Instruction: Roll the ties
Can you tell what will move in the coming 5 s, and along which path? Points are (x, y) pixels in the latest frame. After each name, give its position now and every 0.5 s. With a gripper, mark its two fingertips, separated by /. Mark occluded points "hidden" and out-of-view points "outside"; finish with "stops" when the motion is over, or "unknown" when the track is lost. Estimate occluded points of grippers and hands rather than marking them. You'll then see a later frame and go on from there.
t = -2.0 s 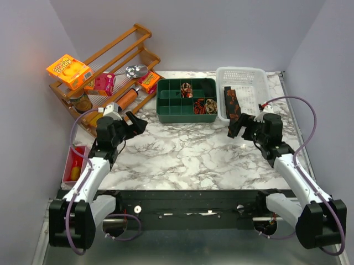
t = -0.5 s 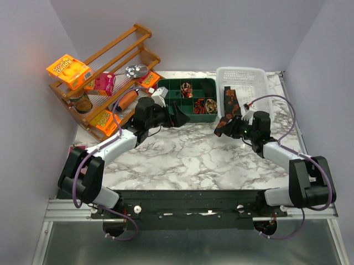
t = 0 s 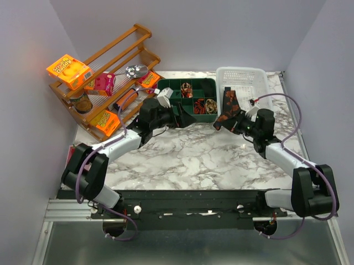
dark tie with orange flowers: (230, 109) (228, 107) (227, 106) (227, 104) (219, 104) (207, 123) (199, 134) (195, 139) (193, 139) (206, 137) (233, 138)
robot's left gripper: (185, 119)/(196, 119) (207, 119)/(215, 119) (215, 117)/(218, 117) (220, 111)/(220, 111) (207, 85)/(207, 85) (168, 138)/(168, 138) (152, 161)/(152, 161) (147, 167)/(147, 167) (146, 171)/(146, 171) (153, 167)/(153, 167) (187, 140)/(187, 140)
robot's right gripper: (221, 122)/(221, 122) (220, 115)/(220, 115) (219, 114)/(219, 114) (220, 112)/(224, 114) (226, 113)/(235, 115) (224, 119)/(233, 125) (220, 127)/(229, 135) (215, 123)/(222, 133) (216, 121)/(217, 123) (226, 109)/(226, 109) (264, 114)/(264, 114)

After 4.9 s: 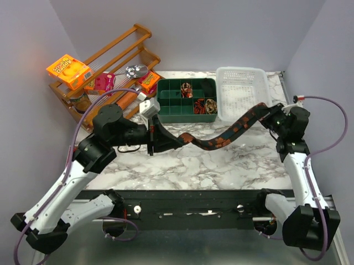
dark tie with orange flowers: (231, 135) (240, 149) (231, 152) (226, 153) (221, 153) (217, 155) (213, 157) (211, 157) (211, 157) (211, 158) (210, 160)
robot's left gripper: (182, 144)/(182, 144) (192, 144)/(192, 144) (179, 154)/(179, 154) (171, 159)/(171, 159) (160, 171)/(160, 171) (151, 177)/(151, 177) (134, 175)/(143, 176) (150, 173)/(150, 173) (159, 183)/(159, 183) (157, 180)/(157, 180) (153, 164)/(153, 164)
robot's right gripper: (255, 110)/(255, 110) (267, 133)/(267, 133) (258, 139)/(260, 145) (253, 139)/(259, 151) (248, 142)/(257, 153) (226, 142)/(240, 147) (210, 144)/(226, 143) (213, 147)/(229, 146) (216, 152)/(233, 151) (218, 154)/(235, 154) (220, 158)/(238, 158)

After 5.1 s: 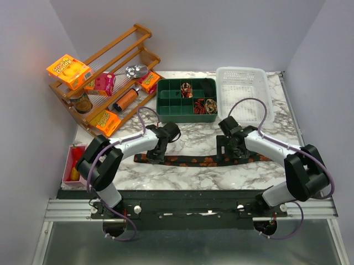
dark tie with orange flowers: (210, 161) (210, 161) (210, 161) (210, 161) (212, 162) (214, 162) (217, 163) stops
robot's left gripper: (154, 163)/(154, 163) (154, 149)/(165, 149) (129, 154)/(138, 149) (130, 159)/(137, 152) (130, 154)/(136, 148) (132, 157)/(139, 151) (132, 153)/(139, 148) (136, 153)/(142, 149) (135, 155)/(141, 149) (135, 155)/(141, 150) (142, 161)/(146, 157)
robot's right gripper: (221, 158)/(239, 158) (216, 144)/(234, 144) (190, 150)/(206, 145) (176, 152)/(190, 146) (189, 163)/(204, 156) (190, 162)/(206, 155) (195, 163)/(209, 153) (185, 158)/(198, 147) (157, 160)/(157, 160) (151, 162)/(151, 162) (152, 161)/(152, 161)

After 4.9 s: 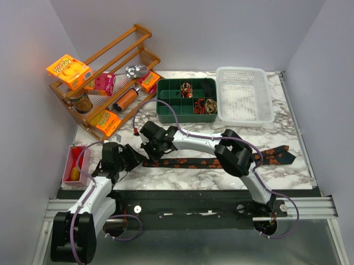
robot's left gripper: (141, 160)/(145, 157) (145, 160)/(145, 160) (146, 160)/(146, 160) (146, 156)/(146, 156) (147, 151)/(147, 151) (148, 152)/(148, 152) (147, 151)/(147, 151) stops
robot's right gripper: (152, 161)/(152, 161) (152, 161)/(152, 161) (152, 157)/(152, 157) (157, 161)/(157, 161) (157, 161)/(157, 161) (160, 157)/(160, 157) (156, 158)/(156, 158) (153, 157)/(153, 157) (153, 157)/(153, 157) (154, 158)/(154, 158) (157, 149)/(157, 149)

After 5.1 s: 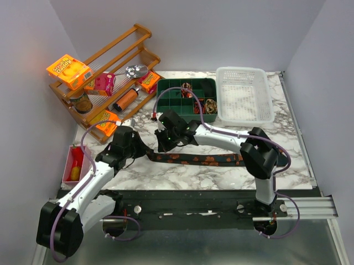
robot's left gripper: (149, 148)/(149, 148) (149, 148)/(149, 148) (149, 149)/(149, 149) (148, 150)/(148, 150) (156, 154)/(156, 154) (158, 153)/(163, 152) (162, 154)/(163, 154) (165, 155)/(165, 155) (161, 151)/(161, 151) (160, 164)/(160, 164) (164, 163)/(164, 163)
robot's right gripper: (159, 151)/(159, 151) (153, 156)/(153, 156) (150, 158)/(150, 158) (156, 152)/(156, 152) (169, 151)/(169, 151) (173, 154)/(173, 154) (173, 154)/(173, 154) (172, 154)/(172, 154) (166, 152)/(166, 152) (162, 151)/(162, 151) (163, 151)/(163, 151)

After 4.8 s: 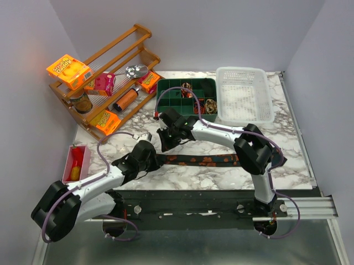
robot's left gripper: (163, 163)/(163, 163) (165, 161)/(165, 161) (165, 161)/(165, 161) (160, 160)/(166, 158) (152, 159)/(161, 155) (149, 157)/(157, 153) (156, 155)/(156, 155) (153, 155)/(153, 155) (152, 152)/(153, 152) (154, 151)/(154, 151) (156, 152)/(156, 152)

